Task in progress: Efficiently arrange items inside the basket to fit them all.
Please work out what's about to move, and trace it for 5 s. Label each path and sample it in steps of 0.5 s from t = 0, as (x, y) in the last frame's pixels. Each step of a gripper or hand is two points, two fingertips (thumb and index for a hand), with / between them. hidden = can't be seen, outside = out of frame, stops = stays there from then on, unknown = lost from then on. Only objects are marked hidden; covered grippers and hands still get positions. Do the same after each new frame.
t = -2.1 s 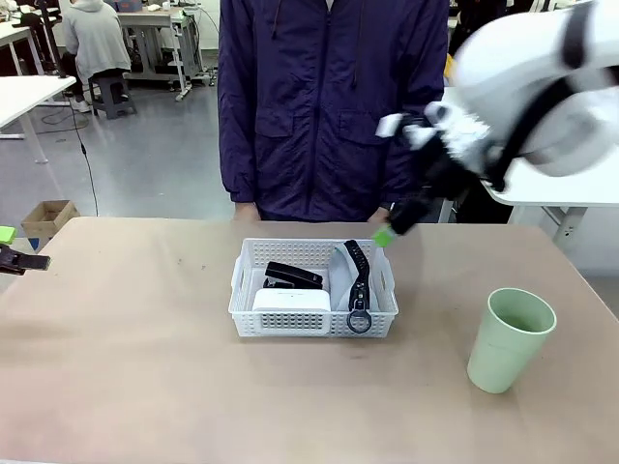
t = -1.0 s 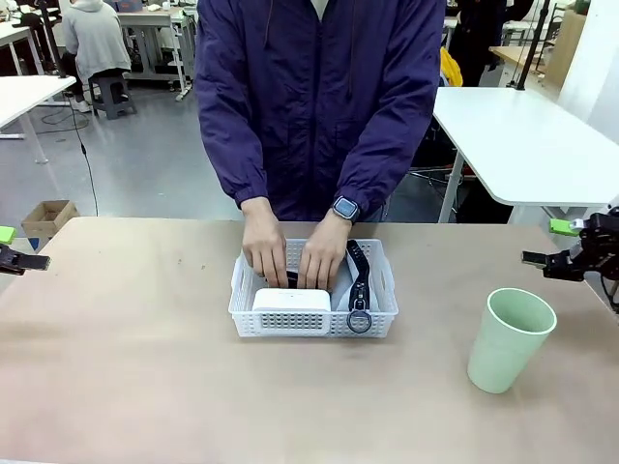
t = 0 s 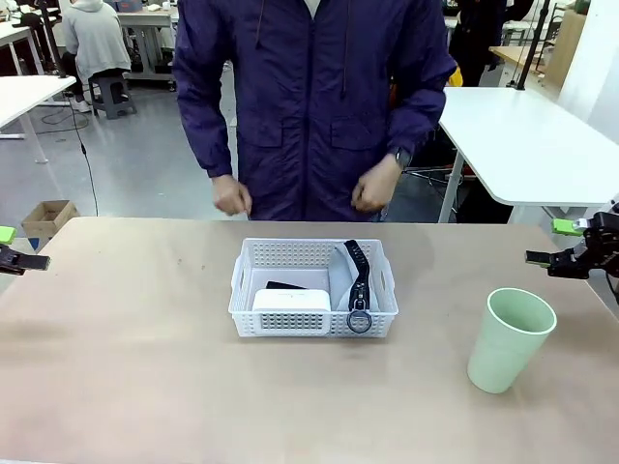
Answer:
hand on the left: (249, 214)/(240, 212) outside outside outside (233, 230)/(226, 239) (253, 228)/(246, 237) (262, 226)/(255, 236) (264, 225)/(257, 234) stops
hand on the right: (353, 204)/(360, 208) (357, 213)/(363, 220) (360, 222)/(366, 232) (360, 225)/(367, 235) (363, 226)/(369, 236) (377, 224)/(383, 235) (385, 225)/(390, 236) stops
robot's right gripper: (525, 255)/(551, 225) (534, 273)/(560, 253) (546, 307)/(576, 333) (532, 312)/(547, 345) (529, 312)/(538, 344) (517, 326)/(538, 365) (504, 324)/(531, 366) (493, 329)/(521, 371) (483, 338)/(514, 380) (477, 346)/(514, 389) (477, 331)/(519, 375)

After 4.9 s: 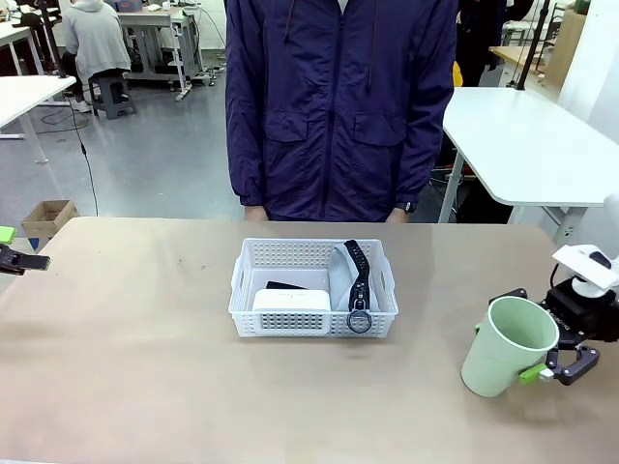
light green cup: (508, 345) (506, 342) (504, 341) (505, 342) (518, 309) (517, 270) (486, 254) (454, 238) (380, 224) (312, 220) (301, 219)
robot's right gripper: (475, 336)/(517, 379) (484, 319)/(527, 360) (481, 326)/(511, 354) (481, 326)/(511, 353) (500, 313)/(543, 352) (517, 239)/(532, 268) (511, 245)/(523, 276) (485, 230)/(498, 262) (339, 204)/(350, 234) (301, 215)/(300, 241) (289, 203)/(285, 230)

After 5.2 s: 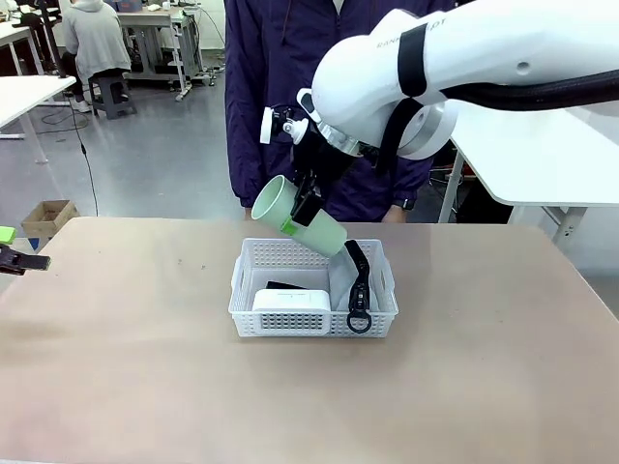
light green cup: (298, 217) (297, 227) (295, 241) (293, 253) (292, 258) (291, 264) (290, 269) stops
robot's right gripper: (289, 205)/(285, 232) (287, 217)/(284, 243) (282, 226)/(275, 251) (283, 242)/(279, 266) (282, 248)/(279, 272) (282, 250)/(279, 275) (282, 250)/(279, 276) (282, 240)/(280, 266) (306, 210)/(307, 234) (306, 210)/(307, 234) (307, 207)/(309, 229)

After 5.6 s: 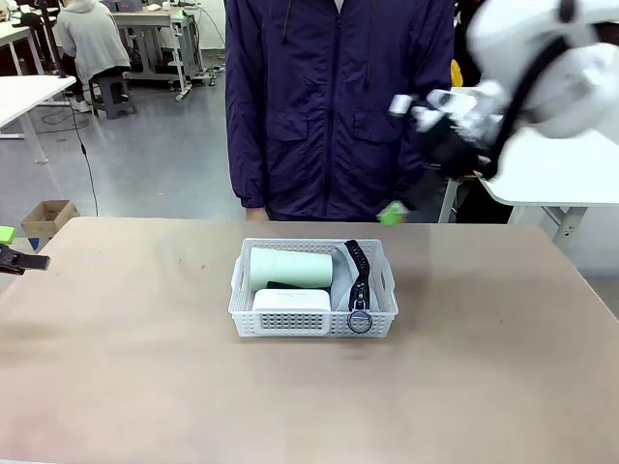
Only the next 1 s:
robot's right gripper: (380, 213)/(378, 222) (519, 236)/(527, 215) (527, 236)/(538, 212)

